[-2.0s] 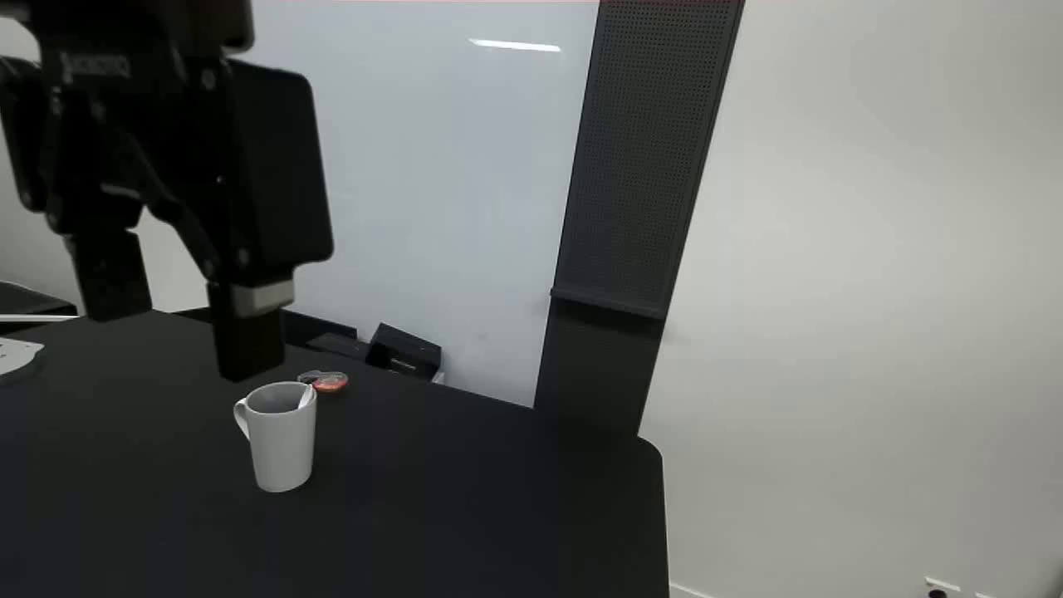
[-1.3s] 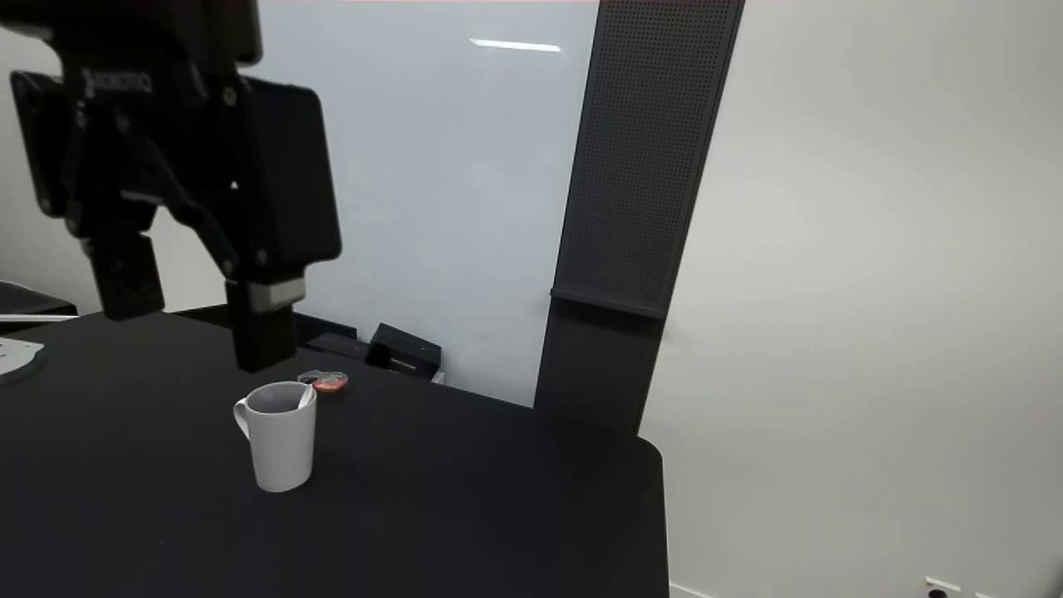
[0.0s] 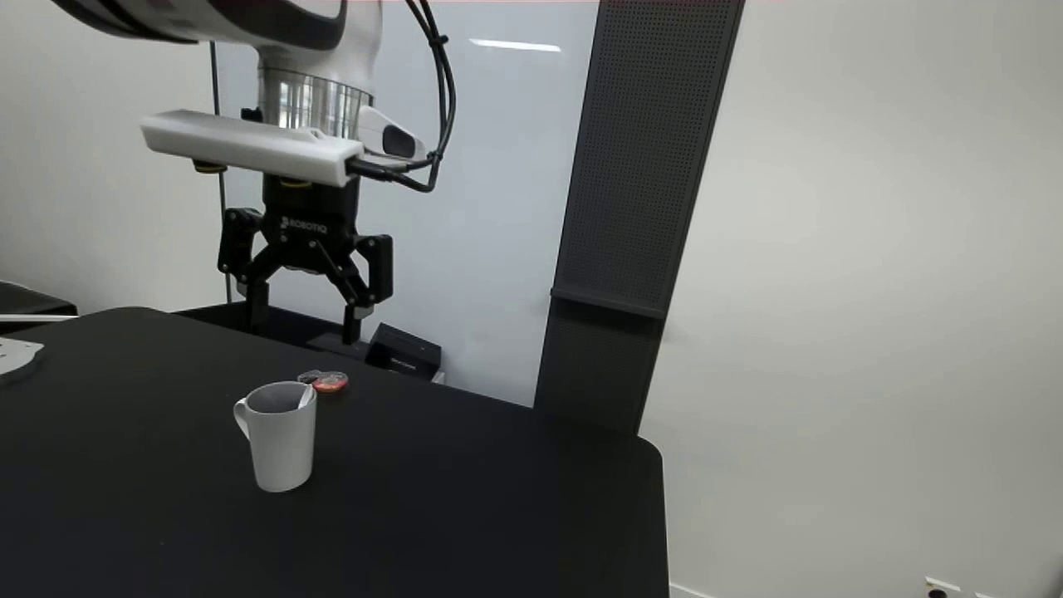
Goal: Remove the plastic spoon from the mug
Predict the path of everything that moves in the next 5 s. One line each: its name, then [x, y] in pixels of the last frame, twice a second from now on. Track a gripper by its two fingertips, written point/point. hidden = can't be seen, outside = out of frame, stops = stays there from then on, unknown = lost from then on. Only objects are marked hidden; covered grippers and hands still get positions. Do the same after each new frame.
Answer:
gripper: [348, 341]/[262, 324] [341, 343]/[262, 327] [341, 342]/[266, 327] [351, 354]/[281, 346] [346, 380]/[279, 373] [347, 386]/[279, 380] [345, 388]/[278, 382] [340, 391]/[271, 387] [344, 389]/[276, 386] [345, 388]/[279, 386] [330, 391]/[299, 391]

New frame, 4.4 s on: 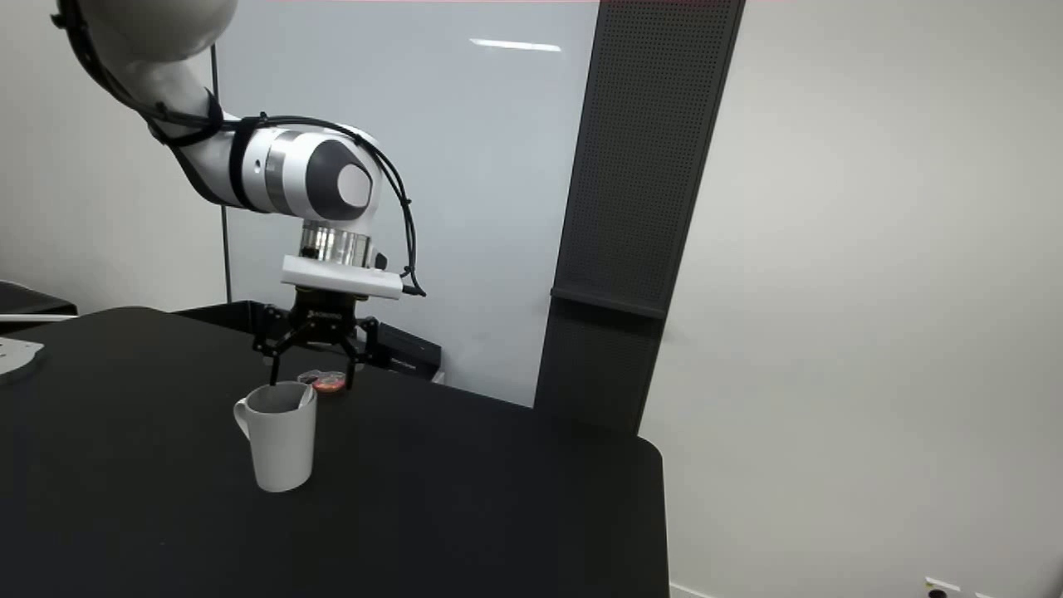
white plastic spoon: [289, 429] [291, 428] [293, 427] [294, 426] [292, 404] [291, 368] [294, 336] [270, 351] [270, 408] [281, 453] [283, 485]
gripper: [345, 389]/[277, 386] [334, 391]/[295, 390] [318, 391]/[312, 391] [322, 390]/[319, 390] [323, 377]/[320, 377] [323, 333]/[321, 333] [331, 302]/[328, 302] [304, 310]/[301, 309] [307, 388]/[305, 387] [312, 462]/[309, 460] [319, 497]/[317, 495]

